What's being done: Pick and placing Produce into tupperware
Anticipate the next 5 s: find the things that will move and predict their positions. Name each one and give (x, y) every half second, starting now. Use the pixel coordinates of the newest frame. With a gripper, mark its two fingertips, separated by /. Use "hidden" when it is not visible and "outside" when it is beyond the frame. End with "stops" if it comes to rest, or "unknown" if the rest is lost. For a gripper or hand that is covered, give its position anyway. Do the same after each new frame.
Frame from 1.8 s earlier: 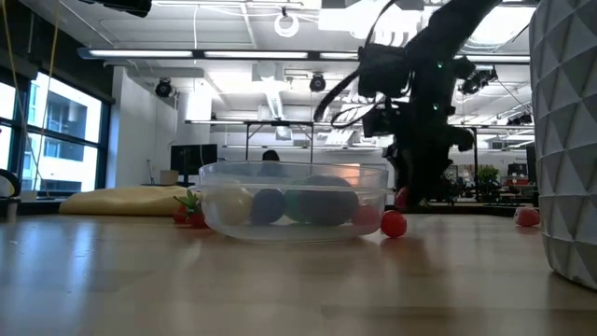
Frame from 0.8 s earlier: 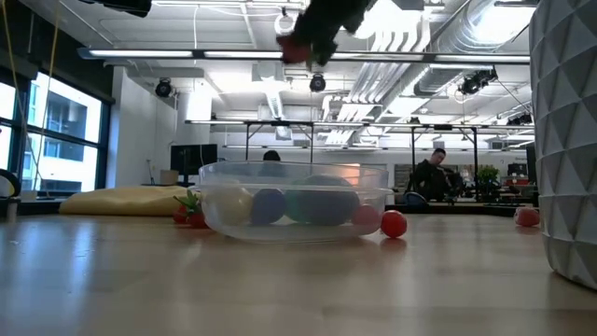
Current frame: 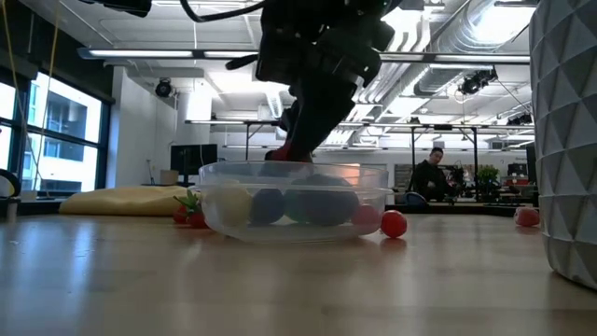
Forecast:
red strawberry: (287, 158) (298, 163) (298, 175) (292, 172) (292, 172) (291, 173) hidden hidden hidden hidden hidden
robot's right gripper: (293, 163)/(287, 171) (301, 171)/(295, 176) (295, 183)/(289, 188) (291, 182)/(284, 186) (289, 181)/(284, 186) (289, 181)/(284, 186) (290, 184)/(284, 188) (289, 123)/(284, 132) (339, 94)/(337, 100) (433, 128)/(434, 131) (512, 165)/(529, 172)

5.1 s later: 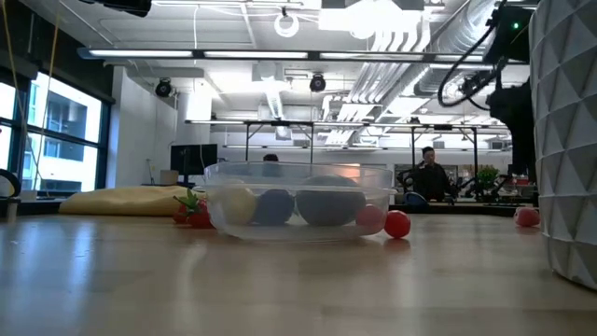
small pinkish-red fruit: (527, 217) (527, 217) (527, 217) (527, 217) (527, 217) (527, 217) (525, 216) (462, 138) (411, 85) (351, 102) (304, 141)
robot's right gripper: (520, 174)/(539, 181) (521, 196)/(541, 199) (519, 214)/(538, 214) (521, 225)/(539, 224) (519, 225)/(535, 223) (521, 224)/(531, 223) (518, 223)/(528, 222) (457, 158)/(465, 167) (407, 83)/(408, 99) (346, 87)/(345, 98) (292, 141)/(291, 148)

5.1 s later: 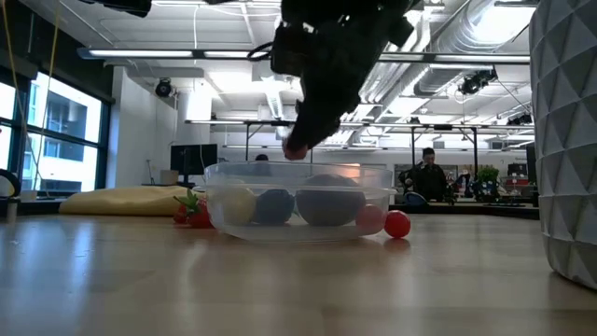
small pinkish-red fruit: (296, 149) (299, 162) (300, 172) (303, 192) (304, 197) stops
robot's right gripper: (292, 151)/(291, 158) (295, 167)/(294, 174) (296, 172)/(295, 179) (289, 162)/(287, 172) (267, 105)/(276, 113) (284, 122)/(298, 130) (277, 167)/(293, 172) (279, 181)/(296, 186) (278, 194)/(295, 199) stops

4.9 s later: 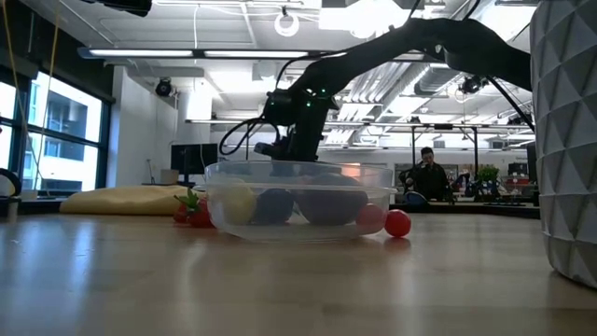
robot's right gripper: (281, 198)/(298, 201) (280, 197)/(297, 202) (277, 197)/(294, 201) (275, 194)/(293, 199) (278, 196)/(296, 201) (293, 177)/(309, 180) (305, 184)/(321, 185) (303, 176)/(319, 177) (308, 144)/(323, 145) (324, 145)/(340, 151) (315, 184)/(331, 189)

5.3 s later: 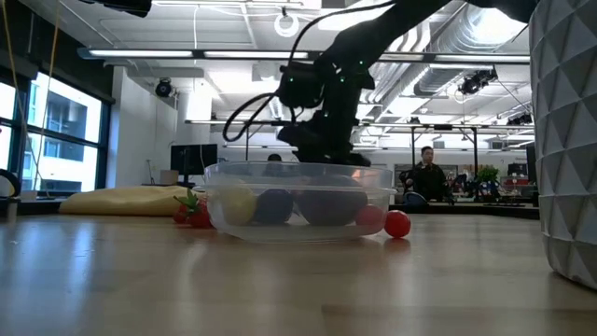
small dark berry: hidden hidden hidden hidden hidden hidden hidden hidden hidden (294, 96) (292, 125)
robot's right gripper: (310, 199)/(326, 203) (305, 209)/(320, 211) (305, 214)/(320, 214) (305, 218)/(316, 218) (311, 219)/(320, 219) (313, 219)/(318, 219) (312, 219)/(315, 218) (311, 217)/(314, 216) (301, 177)/(303, 177) (293, 101)/(295, 103) (284, 122)/(286, 125)

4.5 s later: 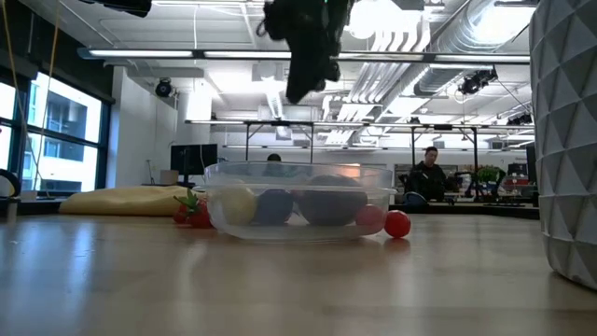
small dark berry: (294, 96) (292, 125) (291, 154) (291, 177) (293, 193) (296, 208) (297, 215) stops
robot's right gripper: (293, 101)/(295, 103) (284, 122)/(286, 125) (294, 171)/(296, 173) (287, 171)/(289, 173) (284, 169)/(287, 173) (309, 124)/(311, 130) (369, 154)/(367, 158) (368, 180)/(365, 180) (366, 203)/(357, 200) (358, 214)/(349, 210) (355, 224)/(346, 220)

